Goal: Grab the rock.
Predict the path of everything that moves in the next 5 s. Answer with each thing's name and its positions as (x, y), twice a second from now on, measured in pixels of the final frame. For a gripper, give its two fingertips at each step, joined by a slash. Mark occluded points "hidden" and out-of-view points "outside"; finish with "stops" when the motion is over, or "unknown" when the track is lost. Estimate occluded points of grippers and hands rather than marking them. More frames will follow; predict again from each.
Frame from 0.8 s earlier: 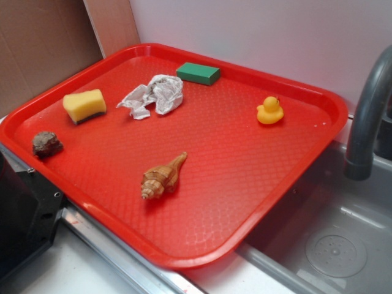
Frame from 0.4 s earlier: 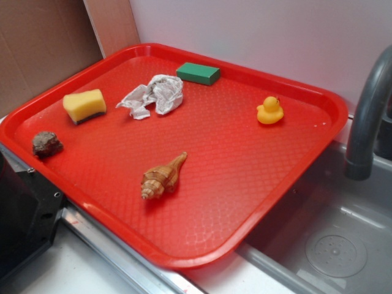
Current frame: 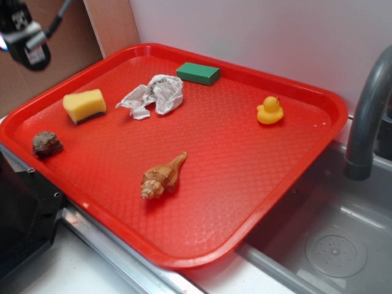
brown rock: (47, 145) (48, 145) (50, 141) (55, 131) (58, 123) (60, 115) (61, 110) stops
yellow sponge: (85, 107) (85, 107) (85, 107) (85, 107) (87, 103) (90, 98) (92, 95) stops
robot's right gripper: (11, 49)/(38, 63) (14, 111)/(37, 129) (20, 145)/(42, 167) (31, 149)/(53, 172) (38, 135)/(60, 150) (54, 91)/(81, 98) (19, 53)/(52, 65) (10, 56)/(46, 70) (14, 65)/(51, 75) (26, 92)/(59, 96) (42, 106)/(71, 115)

